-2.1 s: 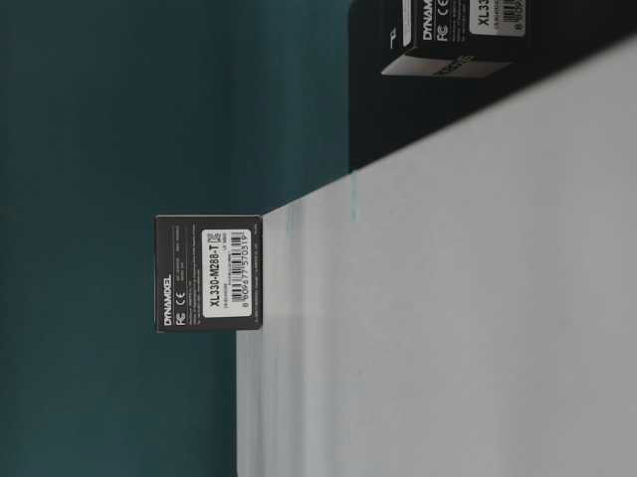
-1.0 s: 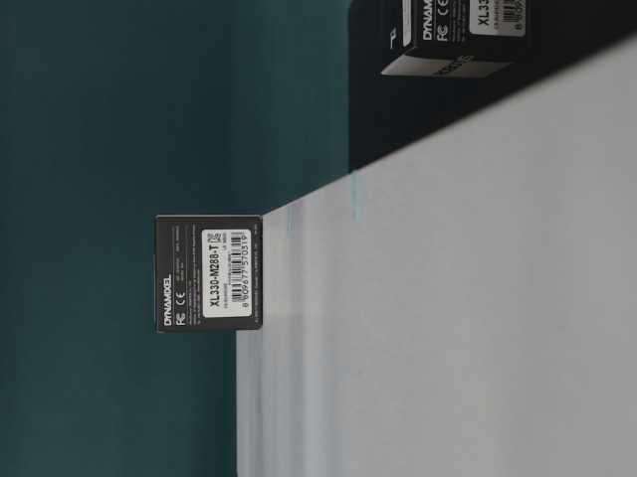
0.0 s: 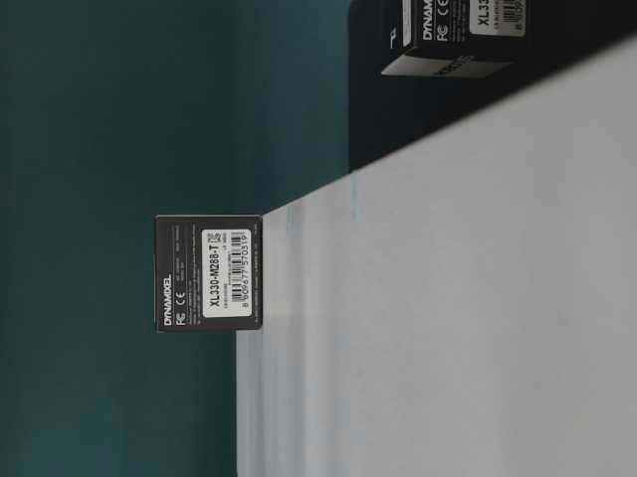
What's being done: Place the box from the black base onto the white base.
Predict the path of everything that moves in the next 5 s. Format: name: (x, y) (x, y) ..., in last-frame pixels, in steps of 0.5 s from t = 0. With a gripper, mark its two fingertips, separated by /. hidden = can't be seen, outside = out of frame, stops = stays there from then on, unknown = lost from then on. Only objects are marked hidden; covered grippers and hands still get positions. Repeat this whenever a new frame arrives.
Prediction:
black Dynamixel box: (454, 0) (454, 0) (446, 0) (426, 0) (267, 23) (208, 93) (186, 173) (164, 254) (204, 286) (213, 287) (213, 289)
black robot gripper: outside outside (480, 0)/(421, 9) (460, 0)/(414, 2) (301, 12)/(278, 33) (242, 83)/(227, 101) (220, 168)/(210, 176) (198, 253)/(193, 251) (237, 286)/(224, 279) (248, 290)/(232, 281) (249, 308)/(225, 287)

